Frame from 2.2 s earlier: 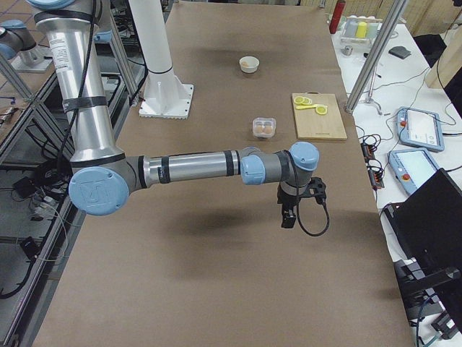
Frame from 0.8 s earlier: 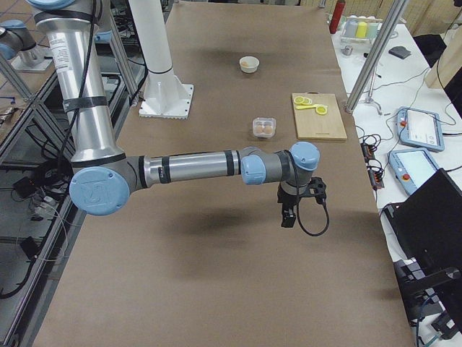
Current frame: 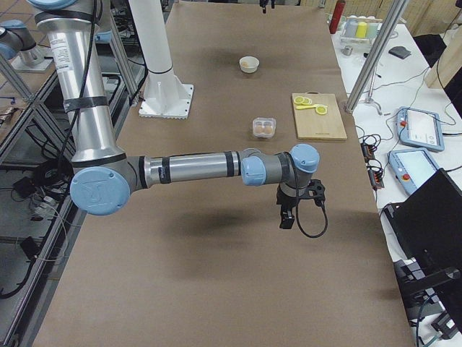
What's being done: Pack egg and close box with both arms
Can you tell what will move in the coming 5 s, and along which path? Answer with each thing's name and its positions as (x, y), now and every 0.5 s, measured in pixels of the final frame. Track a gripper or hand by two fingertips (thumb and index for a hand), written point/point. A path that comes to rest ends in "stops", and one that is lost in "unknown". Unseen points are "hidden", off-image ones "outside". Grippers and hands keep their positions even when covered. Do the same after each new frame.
robot's left gripper: (271, 9)/(263, 14) (273, 23)/(263, 26) (271, 31)/(260, 33) (267, 40)/(257, 41) (262, 48)/(251, 49) (257, 55)/(246, 56) (255, 59)/(244, 59) (255, 61)/(244, 62) (254, 61)/(243, 62) (252, 63)/(241, 65) (251, 64)/(241, 65)

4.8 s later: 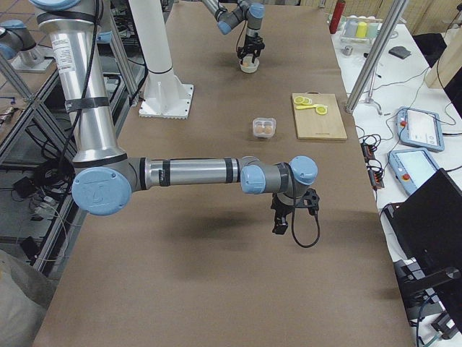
brown egg: (245, 64) (245, 64) (246, 64) (247, 64) (247, 63) (246, 62) (246, 62) (249, 63) (253, 69) (257, 75) (259, 82)
person's hand: outside outside outside outside outside outside (10, 171)/(21, 167) (26, 121)/(45, 118) outside outside outside
robot's left gripper: (251, 64)/(241, 65) (251, 64)/(241, 65) (251, 65)/(241, 66) (250, 66)/(242, 67) (249, 66)/(243, 67) (249, 65)/(242, 66) (248, 64)/(241, 64) (250, 66)/(243, 66) (254, 70)/(247, 71) (257, 77)/(251, 78) (259, 85)/(252, 86)

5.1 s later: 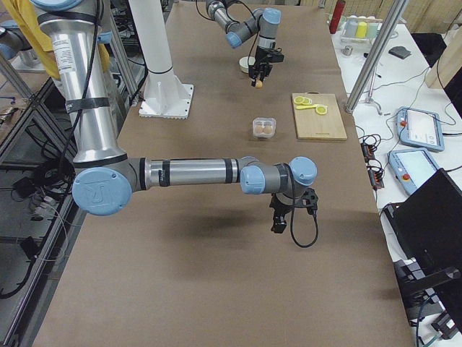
brown egg: (259, 84) (264, 93) (262, 99) (258, 105) (256, 111) (257, 114) (258, 116) (260, 116) stops
robot's left gripper: (259, 86)/(253, 87) (265, 95)/(258, 96) (266, 102)/(260, 104) (262, 108)/(255, 110) (256, 113)/(250, 115) (255, 117)/(249, 119) (258, 117)/(252, 120) (261, 118)/(254, 121) (263, 118)/(257, 121) stops

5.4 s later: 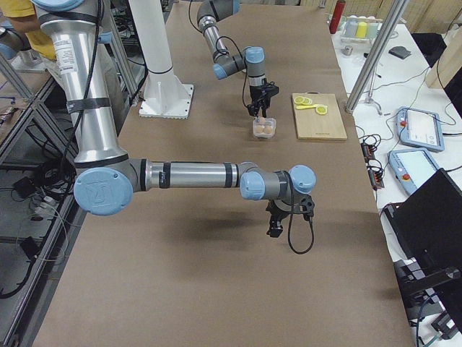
robot's left gripper: (263, 119)/(257, 123) (265, 117)/(255, 123) (266, 111)/(255, 118) (266, 97)/(256, 104) (267, 78)/(258, 83) (260, 51)/(252, 57) (259, 36)/(251, 42) (259, 24)/(251, 30) (254, 13)/(247, 20) (246, 11)/(238, 17) (242, 11)/(234, 17)
robot's right gripper: (268, 212)/(269, 234) (268, 212)/(269, 234) (268, 212)/(269, 234) (269, 211)/(270, 232) (270, 196)/(271, 217) (269, 179)/(269, 192) (263, 166)/(264, 172) (259, 151)/(259, 153) (260, 140)/(260, 140) (263, 136)/(263, 137) (264, 134)/(264, 134)

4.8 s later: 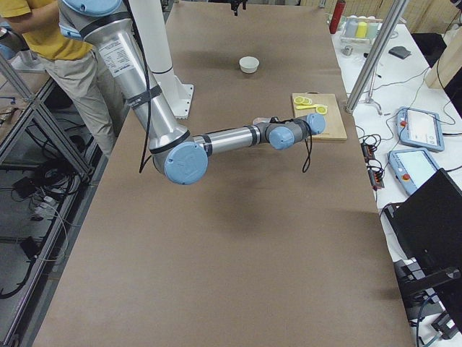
robot's left gripper: (243, 11)/(235, 17) (240, 11)/(233, 17) (235, 15)/(228, 20) (232, 13)/(226, 17) (232, 11)/(226, 14) (232, 10)/(226, 14) (233, 10)/(227, 14) (235, 9)/(231, 13) (236, 8)/(232, 12) stops
robot's right gripper: (265, 136)/(265, 136) (262, 131)/(262, 131) (260, 129)/(260, 130) (262, 125)/(262, 125) (265, 119)/(265, 120) (281, 122)/(282, 133) (292, 146)/(296, 166) (302, 179)/(308, 199) (302, 208)/(308, 230) (289, 233)/(296, 257) (259, 239)/(264, 263)

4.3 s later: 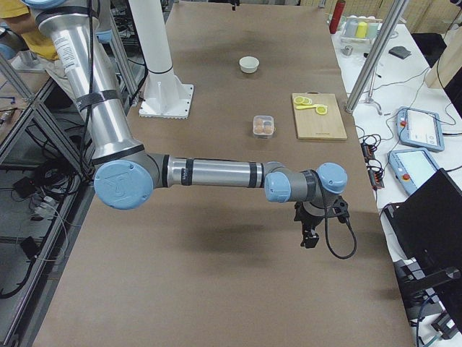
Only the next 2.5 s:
robot's right gripper: (297, 222)/(304, 245) (274, 238)/(279, 262) (247, 238)/(250, 262) (239, 234)/(240, 259) stops

